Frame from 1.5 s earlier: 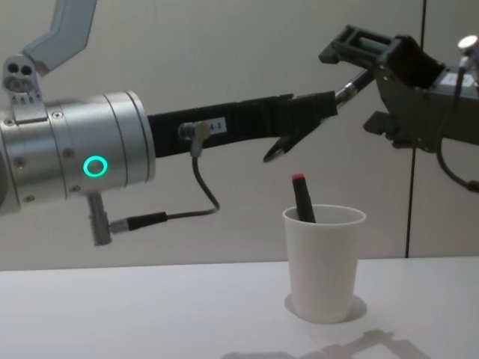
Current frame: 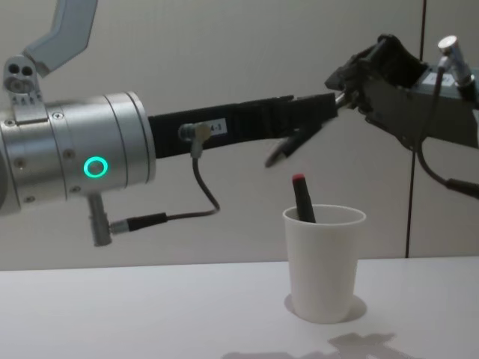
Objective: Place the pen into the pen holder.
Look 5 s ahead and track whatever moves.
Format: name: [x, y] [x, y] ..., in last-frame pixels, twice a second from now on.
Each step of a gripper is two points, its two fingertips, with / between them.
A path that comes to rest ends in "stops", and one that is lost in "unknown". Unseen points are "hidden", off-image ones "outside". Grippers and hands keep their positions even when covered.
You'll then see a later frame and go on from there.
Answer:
black ballpoint pen: [329, 112] [331, 116] [333, 120] [354, 119] [393, 110] [413, 101] [392, 107] [363, 128] [339, 160] [320, 222] [312, 255]
left gripper: [334, 105]/[326, 107] [347, 104]/[317, 109] [361, 102]/[308, 110] stops
right gripper: [333, 82]/[346, 98] [334, 83]/[345, 97] [334, 83]/[345, 96] [352, 83]/[362, 93] [386, 76]/[395, 82] [401, 69]/[411, 72] [380, 78]/[389, 80] [353, 103]/[361, 104] [326, 130]/[336, 130] [303, 146]/[324, 144] [297, 145]/[332, 141]

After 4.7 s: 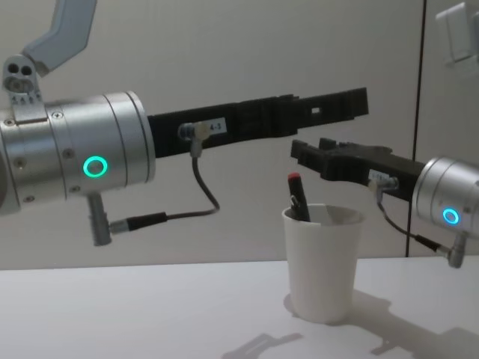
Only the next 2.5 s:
left gripper: [364, 102]/[305, 111] [364, 102]/[304, 111] [363, 102]/[303, 111] [340, 120]/[278, 122] [301, 149]/[236, 141] [262, 179]/[193, 159]
right gripper: [295, 150]/[323, 147] [299, 142]/[339, 138] [304, 135]/[354, 129] [326, 145]/[383, 138] [360, 167]/[422, 158] [394, 189]/[461, 178]

